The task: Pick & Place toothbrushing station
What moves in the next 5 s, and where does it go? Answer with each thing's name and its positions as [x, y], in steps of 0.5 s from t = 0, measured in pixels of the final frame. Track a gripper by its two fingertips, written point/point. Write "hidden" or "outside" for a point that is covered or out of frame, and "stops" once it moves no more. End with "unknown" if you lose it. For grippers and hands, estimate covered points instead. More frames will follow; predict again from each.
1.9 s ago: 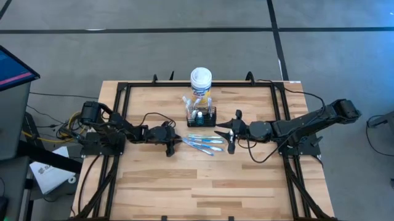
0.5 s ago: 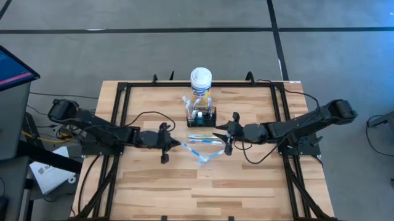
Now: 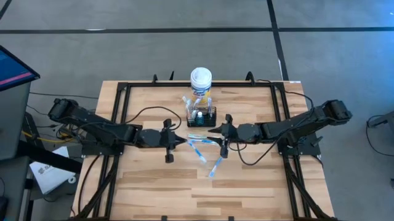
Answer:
blue and white wrapped toothbrush: [196, 152] [201, 146] [206, 143] [209, 142] [211, 142] [211, 142] [213, 139] [212, 129] [212, 121] [213, 113] [214, 107]
robot's left gripper: [187, 140]/[187, 140] [193, 137]/[193, 137] [203, 132]/[203, 132] [203, 132]/[203, 132] [204, 133]/[204, 133] [204, 132]/[204, 133] [200, 128]/[201, 131] [193, 135]/[194, 139] [193, 138]/[194, 141] [193, 140]/[194, 143] [193, 143]/[193, 146]
robot's right gripper: [207, 137]/[208, 132] [206, 140]/[207, 135] [206, 141]/[207, 136] [206, 140]/[207, 135] [206, 139]/[206, 135] [206, 137]/[206, 137] [207, 135]/[207, 135] [208, 124]/[208, 124] [208, 111]/[208, 111] [210, 102]/[210, 102] [215, 97]/[215, 97]

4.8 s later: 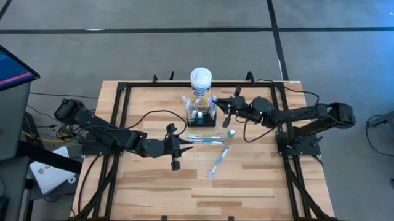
robot's left gripper: [193, 142]/[193, 146] [193, 143]/[193, 146] [193, 143]/[193, 146] [191, 144]/[192, 147] [192, 144]/[192, 147] [192, 144]/[192, 147] [192, 144]/[192, 147] [192, 144]/[192, 147] [192, 144]/[192, 147] [192, 144]/[192, 147] [187, 149]/[187, 152]
robot's right gripper: [212, 100]/[212, 100] [216, 96]/[216, 96] [217, 95]/[217, 95] [214, 95]/[214, 95] [214, 96]/[214, 96] [210, 101]/[210, 100] [210, 102]/[210, 101] [208, 105]/[210, 101] [209, 106]/[212, 99] [212, 105]/[214, 98] [215, 115]/[217, 108]

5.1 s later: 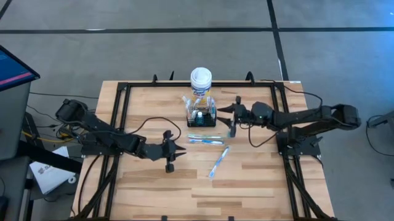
blue wrapped toothbrush: [206, 141] [206, 141] [206, 141] [206, 141] [206, 141] [206, 141] [206, 141] [206, 143] [207, 145] [206, 148] [203, 151]
robot's left gripper: [186, 150]/[186, 152] [187, 143]/[188, 146] [187, 138]/[188, 144] [188, 136]/[189, 142] [188, 137]/[190, 143] [189, 138]/[190, 144] [188, 139]/[189, 144] [189, 140]/[190, 145] [189, 143]/[190, 144] [189, 146]/[190, 146] [189, 141]/[189, 141]
robot's right gripper: [215, 117]/[217, 110] [214, 127]/[215, 120] stops

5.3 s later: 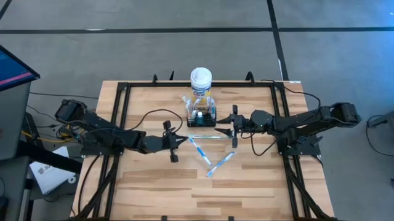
robot's left gripper: [188, 137]/[188, 137] [194, 134]/[194, 134] [196, 137]/[196, 137] [200, 142]/[200, 142] stops
robot's right gripper: [214, 128]/[215, 123] [214, 131]/[214, 125] [213, 136]/[212, 130] [205, 146]/[203, 141] stops

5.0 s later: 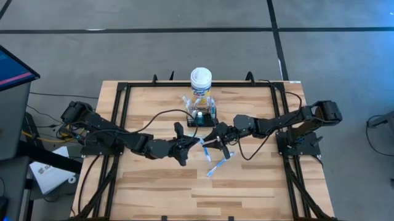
blue wrapped toothbrush: [206, 150] [206, 150] [206, 150] [205, 144] [206, 130] [207, 119] [209, 109] [211, 107] [213, 106] stops
robot's left gripper: [200, 139]/[200, 139] [200, 139]/[200, 139] [197, 133]/[197, 135] [195, 131]/[196, 136] [191, 131]/[193, 136] [192, 137]/[194, 142] [189, 139]/[190, 144] stops
robot's right gripper: [202, 146]/[201, 142] [202, 144]/[202, 143] [202, 143]/[202, 143] [200, 138]/[200, 138] [204, 125]/[204, 125] [206, 112]/[206, 112] [208, 101]/[208, 101] [210, 95]/[210, 95] [215, 98]/[215, 98] [215, 98]/[215, 98] [219, 100]/[219, 100]

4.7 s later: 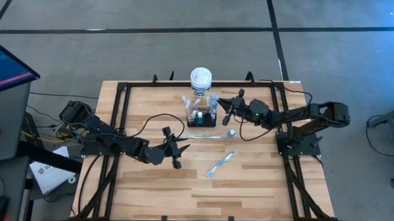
robot's left gripper: [189, 139]/[190, 144] [189, 139]/[190, 144] [189, 139]/[190, 144] [189, 139]/[190, 144] [189, 139]/[190, 144] [189, 142]/[191, 147] [184, 138]/[185, 143] [184, 134]/[186, 141] [185, 132]/[188, 139] [187, 132]/[189, 138] [188, 138]/[188, 138]
robot's right gripper: [216, 99]/[216, 99] [218, 101]/[218, 101] [214, 104]/[214, 103] [212, 107]/[213, 106] [209, 109]/[211, 104] [212, 108]/[214, 102] [215, 116]/[216, 110] stops

